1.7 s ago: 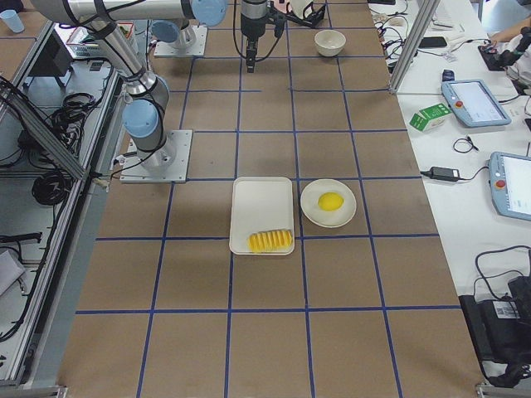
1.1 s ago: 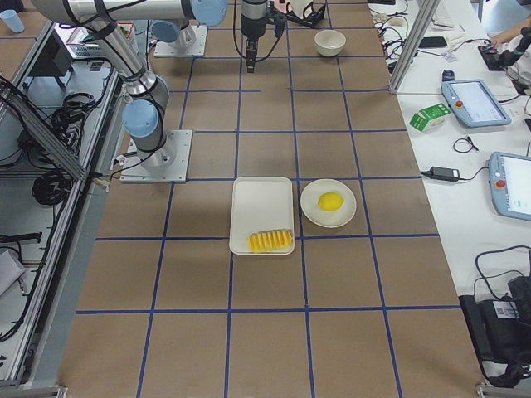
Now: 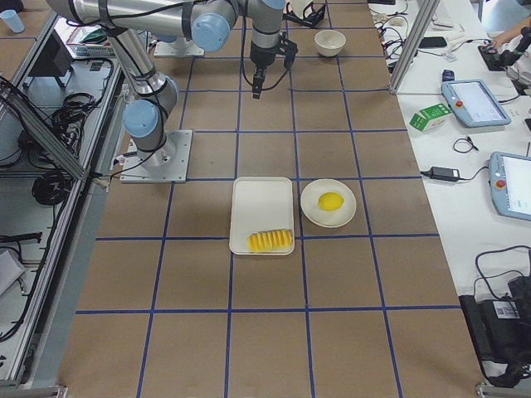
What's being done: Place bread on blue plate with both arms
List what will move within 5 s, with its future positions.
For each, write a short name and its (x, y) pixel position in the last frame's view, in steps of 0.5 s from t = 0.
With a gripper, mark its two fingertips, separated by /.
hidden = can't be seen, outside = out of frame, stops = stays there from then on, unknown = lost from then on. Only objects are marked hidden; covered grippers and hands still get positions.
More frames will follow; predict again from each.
ridged yellow bread: (270, 240) (270, 240) (270, 240) (270, 240) (270, 240) (270, 240) (271, 238) (271, 232) (272, 226) (275, 206) (280, 175)
robot's left gripper: outside/(282, 3) outside/(282, 3) outside outside outside outside outside outside outside outside outside
robot's right gripper: (261, 80)/(256, 98) (266, 122)/(265, 143) (268, 174)/(272, 197) (275, 220)/(280, 244) (274, 229)/(278, 253) (272, 229)/(277, 253) (271, 229)/(276, 252) (270, 238)/(272, 248) (272, 233)/(273, 238) (279, 205)/(279, 208) (284, 169)/(285, 171)

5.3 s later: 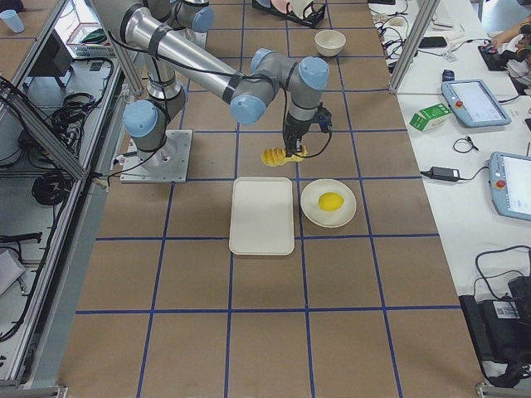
ridged yellow bread: (284, 155) (283, 147) (282, 139) (282, 132) (282, 124) (282, 118) (282, 114) (283, 108) (283, 101) (281, 91) (281, 84)
blue plate: hidden hidden hidden hidden hidden hidden hidden hidden (303, 33) (296, 61) (293, 75)
robot's left gripper: outside outside outside outside outside outside outside outside (296, 24)/(296, 24) (292, 50)/(292, 50) (288, 66)/(288, 66)
robot's right gripper: (287, 153)/(288, 155) (287, 144)/(287, 146) (286, 140)/(287, 142) (286, 127)/(287, 129) (286, 121)/(286, 123) (286, 116)/(286, 118) (286, 113)/(286, 116) (287, 109)/(287, 111) (287, 99)/(287, 101) (286, 90)/(285, 92) (285, 86)/(285, 88)

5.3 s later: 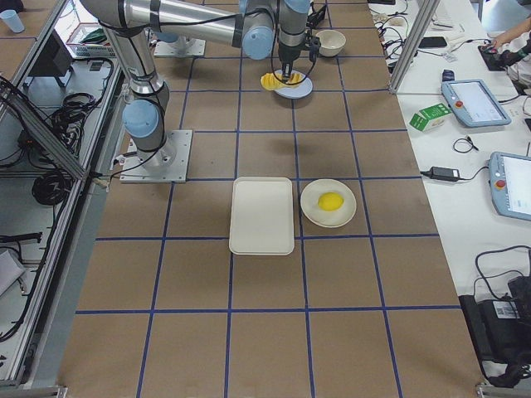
ridged yellow bread: (281, 80) (288, 75) (293, 71) (293, 72) (293, 77) (292, 81) (289, 84) stops
robot's left gripper: (285, 71)/(285, 71) (289, 65)/(292, 67) (301, 34)/(308, 38) (290, 2)/(298, 8) outside outside outside outside stops
robot's right gripper: (285, 80)/(285, 82) (291, 74)/(291, 76) (297, 68)/(297, 70) (295, 72)/(295, 74) (298, 77)/(298, 79) (291, 79)/(292, 81) (288, 76)/(288, 82) (292, 70)/(293, 84) (307, 70)/(306, 85) (291, 59)/(288, 76) (279, 52)/(275, 69)

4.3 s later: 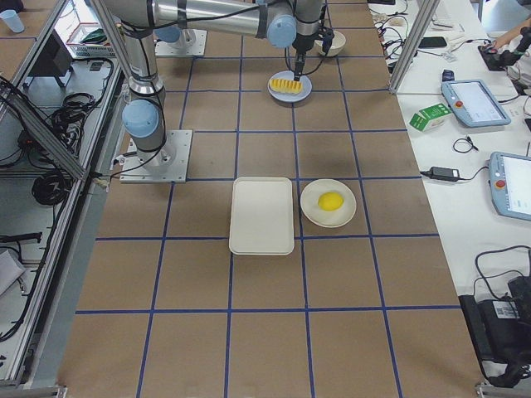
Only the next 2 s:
robot's right gripper: (299, 63)/(296, 80) (281, 54)/(277, 71) (278, 51)/(273, 68) stops

